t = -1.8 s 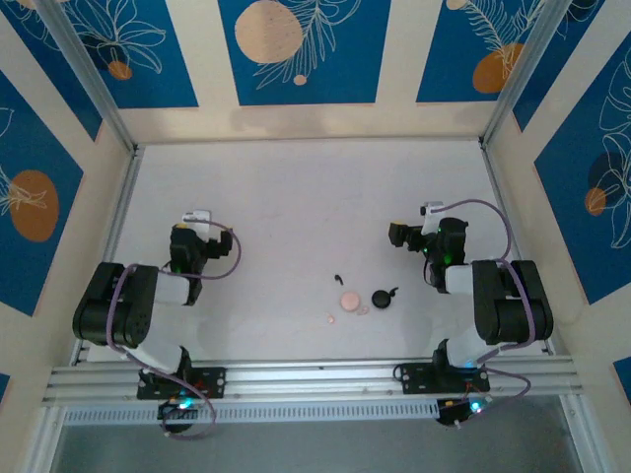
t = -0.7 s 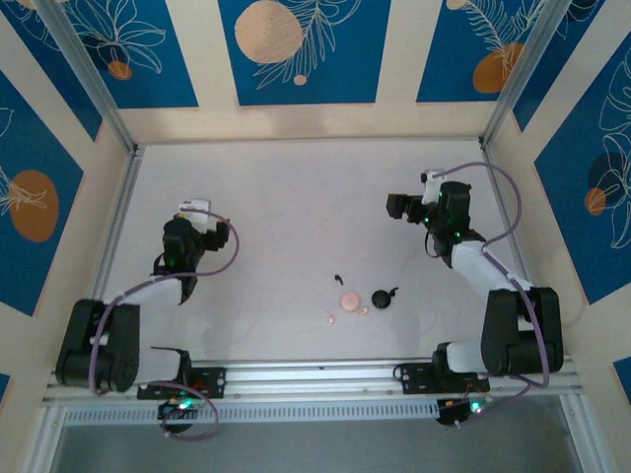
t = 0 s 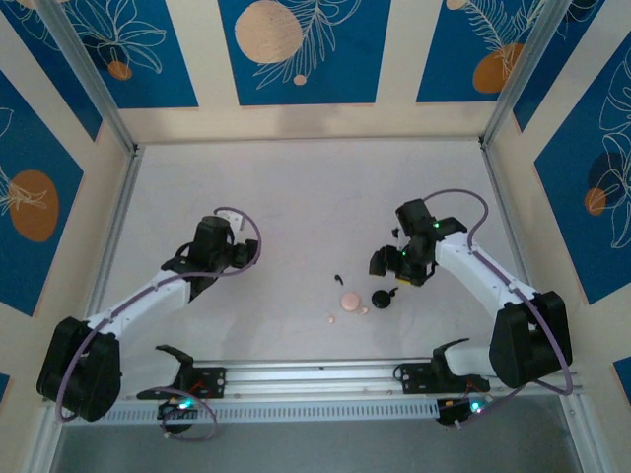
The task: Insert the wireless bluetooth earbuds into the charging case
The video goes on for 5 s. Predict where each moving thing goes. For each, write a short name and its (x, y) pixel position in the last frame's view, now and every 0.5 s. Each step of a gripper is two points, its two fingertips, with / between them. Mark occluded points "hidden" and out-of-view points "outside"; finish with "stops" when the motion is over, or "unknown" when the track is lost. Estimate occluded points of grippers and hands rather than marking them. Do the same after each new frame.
black charging case: (381, 299) (381, 299) (382, 299) (374, 276) (360, 253) (339, 249) (318, 246) (306, 246) (310, 251) (314, 253) (314, 245)
robot's left gripper: (232, 239)/(255, 243) (239, 245)/(262, 250) (239, 241)/(262, 246) (250, 245)/(270, 250) (274, 233)/(289, 240) (286, 225)/(298, 231) (299, 237)/(308, 242) (303, 239)/(306, 241) (307, 245)/(308, 248) (311, 255)/(311, 259) (311, 245)/(310, 249)
robot's right gripper: (375, 274)/(399, 279) (371, 297)/(394, 303) (374, 301)/(390, 305) (369, 281)/(384, 283) (351, 256)/(361, 248) (319, 258)/(328, 244) (305, 250)/(312, 236) (300, 248)/(308, 233) (319, 257)/(328, 232) (324, 263)/(324, 244) (326, 250)/(327, 233)

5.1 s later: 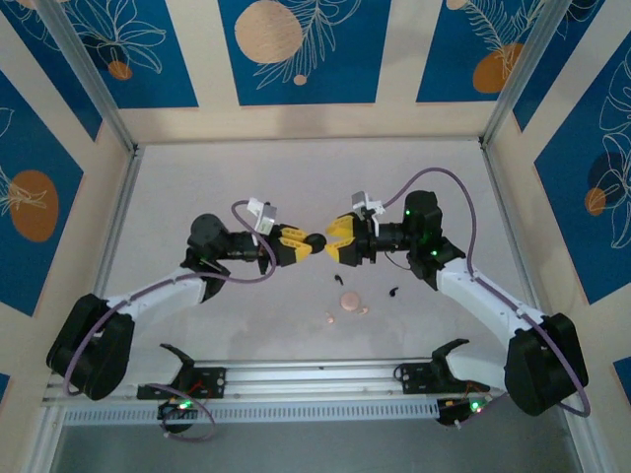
black charging case: (314, 242) (314, 240) (314, 238) (314, 239) (315, 243) (315, 248) (307, 250) (307, 251) (302, 257) (302, 258) (306, 252)
robot's left gripper: (310, 242)/(310, 246) (311, 236)/(310, 240) (311, 236)/(310, 240) (311, 238)/(310, 242) (312, 236)/(310, 247) (293, 236)/(300, 259) (290, 252)/(295, 275) (293, 251)/(296, 275) (297, 252)/(298, 267) (298, 254)/(299, 261) (302, 249)/(302, 254)
robot's right gripper: (326, 247)/(326, 232) (317, 249)/(316, 240) (318, 250)/(316, 240) (318, 249)/(316, 237) (319, 248)/(318, 242) (319, 253)/(320, 248) (311, 253)/(312, 247) (310, 255)/(311, 250) (306, 263)/(306, 257) (308, 264)/(308, 252) (335, 250)/(338, 231)

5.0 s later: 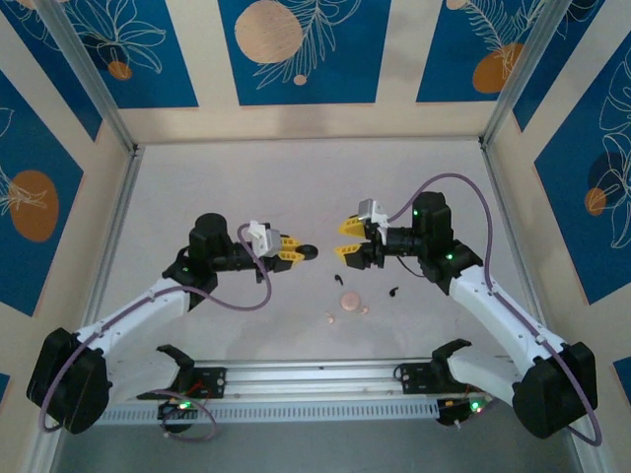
robot's left gripper: (302, 249)/(303, 254) (304, 243)/(305, 248) (304, 243)/(304, 248) (304, 242)/(304, 247) (303, 238)/(305, 252) (298, 242)/(301, 266) (298, 249)/(300, 273) (303, 251)/(303, 269) (303, 258)/(303, 266) (304, 256)/(304, 263) (307, 254)/(307, 260)
robot's right gripper: (335, 250)/(338, 231) (330, 244)/(332, 225) (323, 249)/(324, 230) (315, 250)/(314, 234) (313, 248)/(313, 242) (313, 251)/(313, 245) (309, 259)/(309, 253) (305, 262)/(305, 256) (307, 263)/(307, 256) (323, 242)/(327, 228) (332, 236)/(337, 222)

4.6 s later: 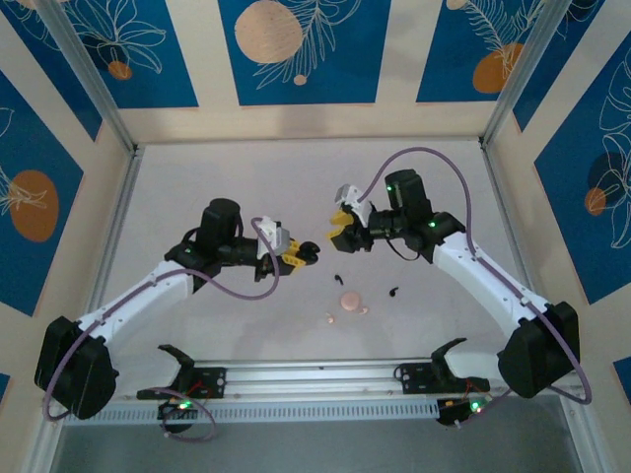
black earbud: (338, 279) (338, 279) (338, 279) (338, 279) (338, 279) (339, 279) (340, 280) (340, 277) (339, 266) (338, 256) (324, 250)
robot's right gripper: (326, 237)/(331, 223) (332, 237)/(337, 224) (344, 245)/(354, 244) (334, 265)/(345, 263) (332, 274)/(342, 271) (333, 277)/(341, 274) (335, 278)/(342, 274) (337, 277)/(341, 275) (341, 265)/(345, 263) (339, 249)/(342, 248) (325, 235)/(327, 233)

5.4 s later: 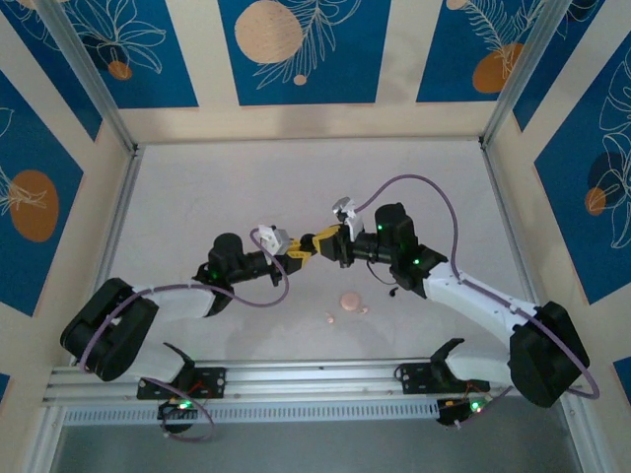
black earbud: (314, 247) (310, 247) (309, 248) (306, 248) (308, 249) (308, 251) (309, 252) (308, 255) stops
robot's right gripper: (314, 240)/(317, 237) (311, 239)/(313, 236) (309, 240)/(312, 237) (307, 241)/(310, 238) (310, 241)/(313, 238) (309, 246)/(312, 242) (314, 247)/(316, 243) (312, 253)/(314, 249) stops

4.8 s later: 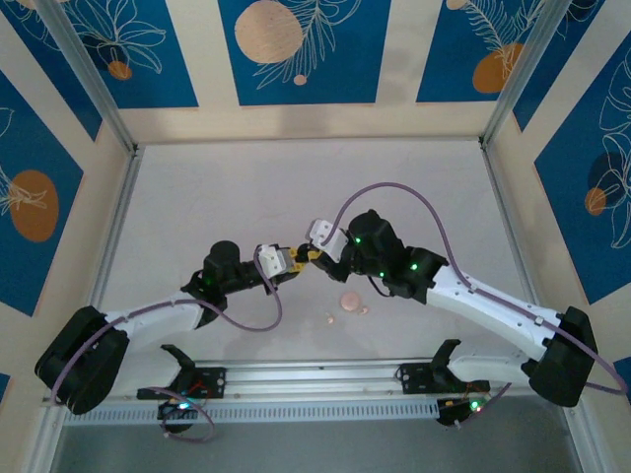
robot's right gripper: (311, 253)/(313, 249) (310, 258)/(312, 254) (312, 259)/(314, 255) (314, 261)/(316, 257) (317, 263)/(319, 259) (320, 264)/(322, 260) (318, 266)/(320, 263) (318, 267)/(319, 263) (316, 266)/(318, 262) (316, 265)/(317, 262) (316, 261)/(317, 257)

